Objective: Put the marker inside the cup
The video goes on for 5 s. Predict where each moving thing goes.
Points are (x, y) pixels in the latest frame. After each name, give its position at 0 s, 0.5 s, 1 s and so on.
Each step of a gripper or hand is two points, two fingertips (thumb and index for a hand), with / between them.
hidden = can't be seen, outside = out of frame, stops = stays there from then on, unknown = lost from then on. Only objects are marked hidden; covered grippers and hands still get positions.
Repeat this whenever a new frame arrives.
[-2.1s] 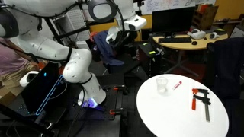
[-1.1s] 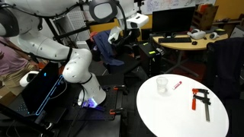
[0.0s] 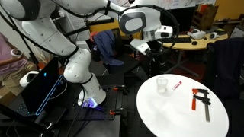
human hand on the left: (18, 52)/(23, 56) (20, 50)/(24, 53) (25, 51)/(30, 53) (30, 52)/(35, 55) (33, 54)/(38, 57) (35, 57)/(40, 59) (36, 57)/(40, 59) (18, 53)/(23, 56) (8, 52)/(13, 55) (14, 53)/(19, 56) (20, 55)/(25, 57)
human hand on the right: (32, 64)/(37, 66) (32, 63)/(37, 65) (36, 60)/(40, 63) (38, 59)/(42, 61) stops
gripper: (162, 66)/(153, 60) (164, 67)/(154, 62) (166, 65)/(156, 61) (166, 69)/(157, 64) (171, 72)/(162, 67) (176, 75)/(167, 70) (174, 79)/(165, 74) (173, 80)/(165, 75) (175, 83)/(166, 77) (177, 81)/(167, 76) (181, 81)/(170, 76)

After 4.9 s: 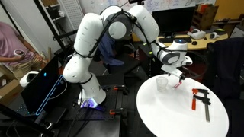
red and white marker: (177, 85) (177, 85) (177, 85) (177, 85) (177, 85) (177, 85) (178, 86) (179, 85) (179, 83) (179, 80) (178, 78)
human hand on the left: (20, 54)/(24, 57) (22, 55)/(26, 58) (23, 56)/(27, 58) (24, 57)/(28, 59) (24, 57)/(29, 60) (24, 57)/(29, 60) (23, 56)/(27, 59) (18, 54)/(23, 57) (14, 52)/(18, 55) (9, 49)/(14, 52) (5, 46)/(10, 50)
gripper: (180, 81)/(170, 76) (181, 83)/(172, 78) (182, 85)/(172, 80) (183, 86)/(173, 81) (183, 87)/(174, 82) (182, 87)/(176, 84) (180, 86)/(178, 85) (181, 86)/(179, 84) (182, 83)/(180, 82) (183, 80)/(181, 79) (182, 77)/(180, 76)

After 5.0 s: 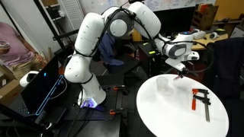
red and white marker: (178, 78) (175, 76) (172, 77) (165, 75) (159, 73) (159, 75) (160, 77) (160, 79) stops
human hand on the left: (5, 46)/(10, 50) (1, 46)/(5, 49) (1, 44)/(3, 47) (1, 42)/(4, 45) (2, 40)/(5, 43) (6, 42)/(9, 44) (10, 43)/(14, 46) (13, 44)/(18, 47) (14, 44)/(19, 47) (16, 45)/(21, 48) (18, 46)/(22, 49)
gripper: (182, 77)/(180, 76) (180, 76)/(178, 75) (175, 77)/(174, 76) (169, 77)/(168, 76) (162, 74)/(160, 73) (159, 75)/(158, 75) (161, 78)/(159, 77) (161, 80)/(159, 79) (160, 80)/(158, 80) (161, 80)/(159, 80) (162, 81)/(160, 80)

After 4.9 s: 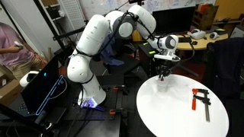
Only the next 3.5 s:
red and white marker: (161, 79) (162, 81) (161, 86) stops
human hand on the left: (18, 46)/(22, 49) (18, 46)/(22, 49) (18, 46)/(22, 49) (12, 46)/(16, 49) (6, 45)/(11, 48) (3, 47)/(7, 50) (1, 49)/(5, 52) (1, 49)/(5, 53)
gripper: (162, 81)/(159, 80) (163, 82)/(161, 81) (166, 82)/(159, 80) (169, 81)/(159, 78) (172, 78)/(162, 75) (178, 75)/(169, 71) (185, 77)/(178, 71) (188, 78)/(182, 72)

